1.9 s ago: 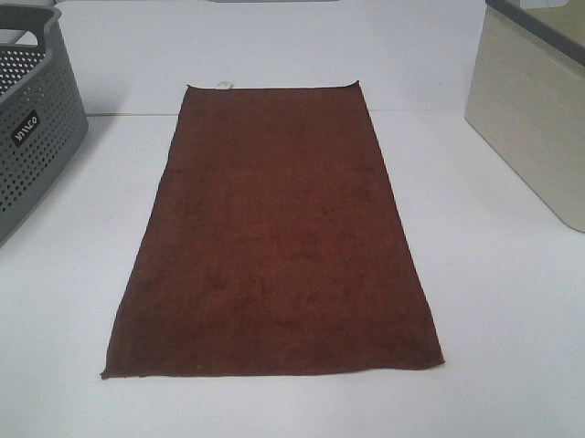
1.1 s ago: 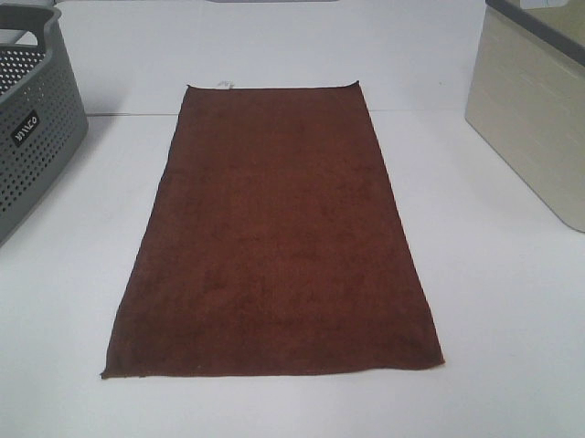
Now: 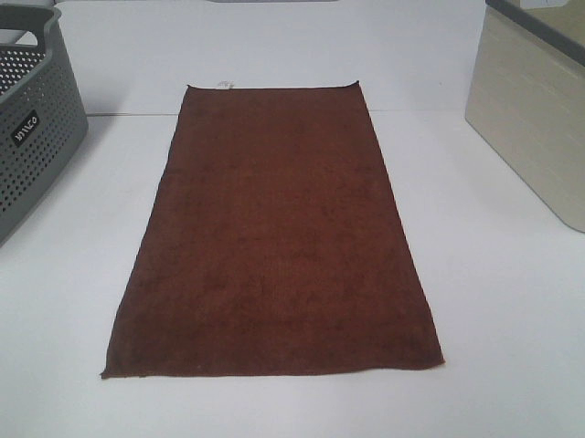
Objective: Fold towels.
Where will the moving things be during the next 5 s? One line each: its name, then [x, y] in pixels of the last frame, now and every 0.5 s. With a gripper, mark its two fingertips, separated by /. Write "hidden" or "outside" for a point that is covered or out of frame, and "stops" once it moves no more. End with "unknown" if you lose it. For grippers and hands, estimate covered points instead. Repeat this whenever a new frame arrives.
left gripper: outside outside outside outside outside outside [80, 290]/[32, 318] [123, 302]/[81, 330] [179, 295]/[138, 318] [181, 308]/[166, 319] [157, 318]/[154, 324]
right gripper: outside outside outside outside outside outside [474, 283]/[546, 296] [422, 294]/[479, 306] [388, 304]/[437, 317] [398, 315]/[415, 324] [415, 316]/[419, 322]

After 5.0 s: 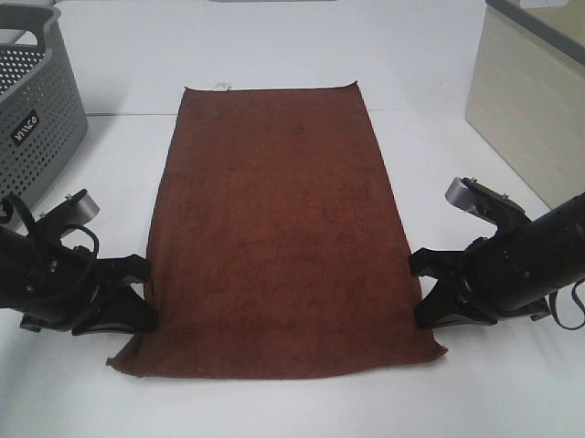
brown towel: [278, 240] [271, 275] [270, 286] [271, 226] [269, 186] [268, 165] [269, 159] [269, 162] stops
left gripper: [157, 318]/[154, 324] [120, 369]/[116, 378] [116, 368]/[112, 377] [148, 234]/[145, 241] [172, 137]/[169, 143] [182, 94]/[178, 100] [190, 84]/[179, 92] [203, 84]/[178, 94] [216, 84]/[177, 96] [202, 91]/[165, 112] [185, 143]/[142, 170]
right gripper: [415, 316]/[419, 322] [441, 376]/[445, 384] [441, 377]/[445, 385] [416, 230]/[420, 237] [392, 133]/[395, 139] [374, 96]/[379, 101] [365, 91]/[377, 96] [358, 94]/[384, 99] [352, 96]/[391, 102] [356, 103]/[400, 113] [372, 143]/[417, 156]

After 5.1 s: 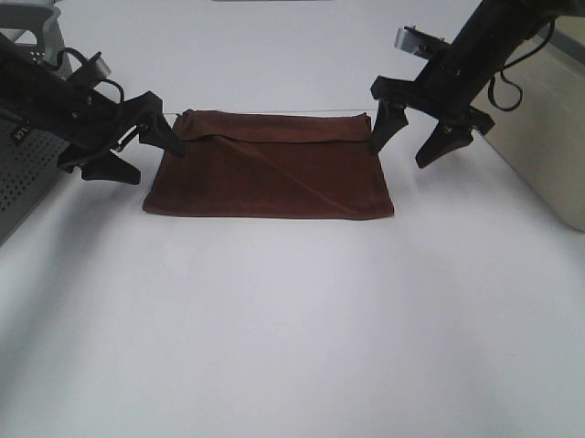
brown towel: [269, 166] [269, 166] [270, 166] [276, 167] [274, 174] [268, 202] [262, 206] [262, 185] stops
left gripper: [183, 151]/[139, 178] [174, 162]/[128, 185] [185, 182]/[147, 199] [179, 194]/[175, 200] [167, 195]/[163, 200] [140, 233]/[135, 238] [132, 223]/[127, 228] [144, 162]/[139, 168] [155, 163]/[150, 169] [167, 164]/[138, 176] [170, 165]/[132, 180]
right gripper: [374, 149]/[420, 162] [369, 174]/[414, 187] [356, 190]/[394, 202] [368, 195]/[385, 197] [378, 200]/[384, 204] [394, 232]/[399, 235] [389, 216]/[394, 220] [377, 169]/[382, 171] [373, 166]/[378, 168] [359, 168]/[391, 176] [350, 167]/[403, 180]

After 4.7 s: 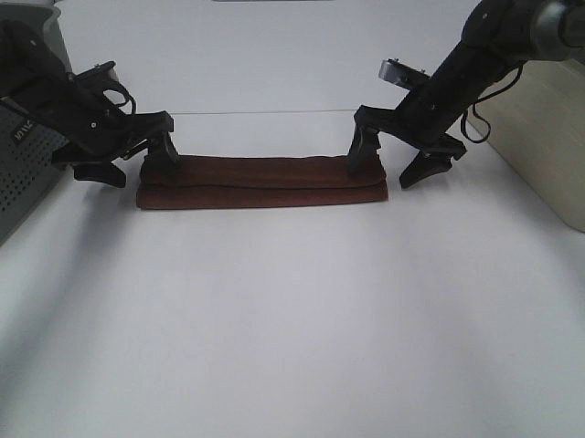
brown towel: [262, 182] [258, 182] [253, 182] [226, 159] [251, 153] [269, 168] [274, 173] stops
left gripper: [174, 164]/[124, 182] [167, 166]/[139, 178] [161, 167]/[153, 174] [149, 105]/[143, 111] [232, 88]/[227, 95] [286, 105]/[256, 126] [261, 69]/[220, 93] [211, 55]/[171, 79] [194, 63]/[152, 86] [189, 71]/[144, 92] [156, 54]/[104, 68]
right gripper: [350, 171]/[402, 183] [350, 163]/[404, 177] [349, 156]/[406, 171] [352, 151]/[408, 166] [354, 151]/[410, 165] [351, 152]/[408, 169] [312, 119]/[360, 151] [259, 125]/[305, 160] [268, 132]/[314, 159] [306, 127]/[353, 145] [348, 89]/[407, 106]

